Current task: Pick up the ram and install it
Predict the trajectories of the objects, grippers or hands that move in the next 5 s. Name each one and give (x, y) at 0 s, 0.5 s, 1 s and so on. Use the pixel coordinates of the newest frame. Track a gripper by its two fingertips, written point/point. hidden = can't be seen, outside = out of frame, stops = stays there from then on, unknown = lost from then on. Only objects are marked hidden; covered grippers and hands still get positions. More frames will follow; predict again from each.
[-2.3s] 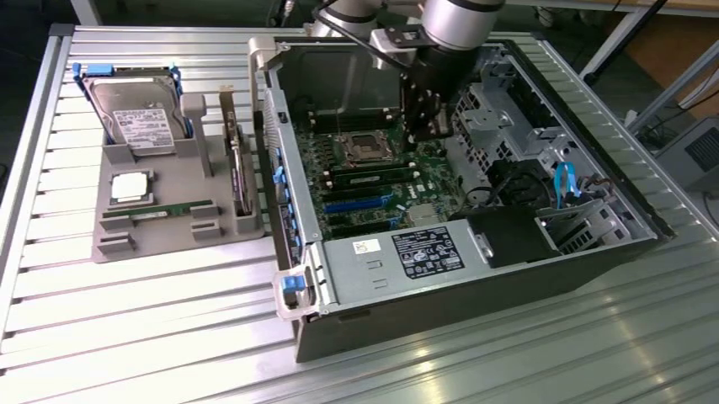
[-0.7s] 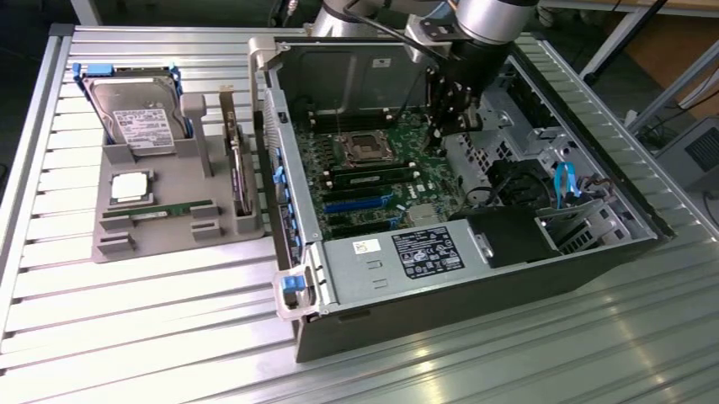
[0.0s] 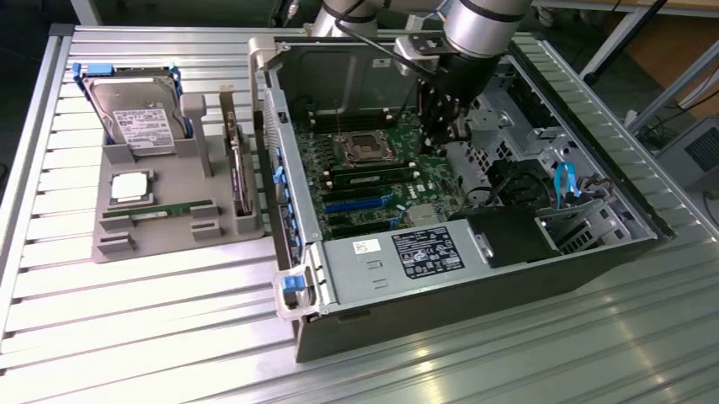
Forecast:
robot gripper: (425, 153)/(424, 149) (420, 158)/(419, 155) (417, 163)/(416, 159) (416, 165)/(415, 161) (414, 167)/(413, 164) (412, 168)/(411, 164) (410, 166)/(409, 162) (408, 164)/(407, 160) (386, 166)/(385, 162) (364, 167)/(364, 164) (356, 170)/(356, 167)

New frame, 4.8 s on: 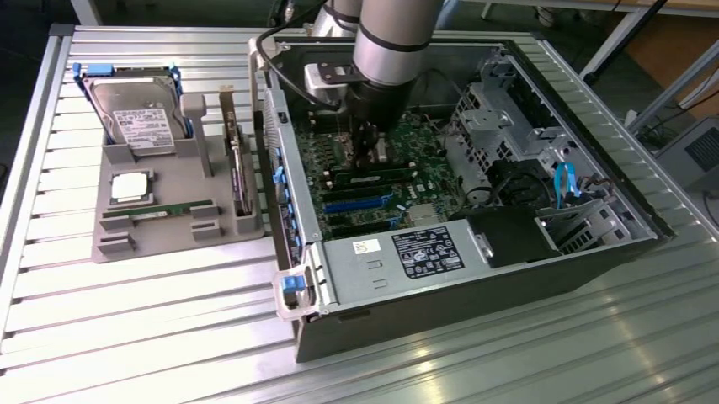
robot gripper: (357, 169)/(357, 166) (353, 172)/(353, 168) (352, 172)/(352, 168) (353, 169)/(353, 166) (364, 168)/(363, 165) (375, 167)/(374, 163) (385, 165)/(384, 162) (397, 160)/(395, 157) (408, 158)/(407, 155) (418, 154)/(417, 150) (428, 145)/(427, 142)

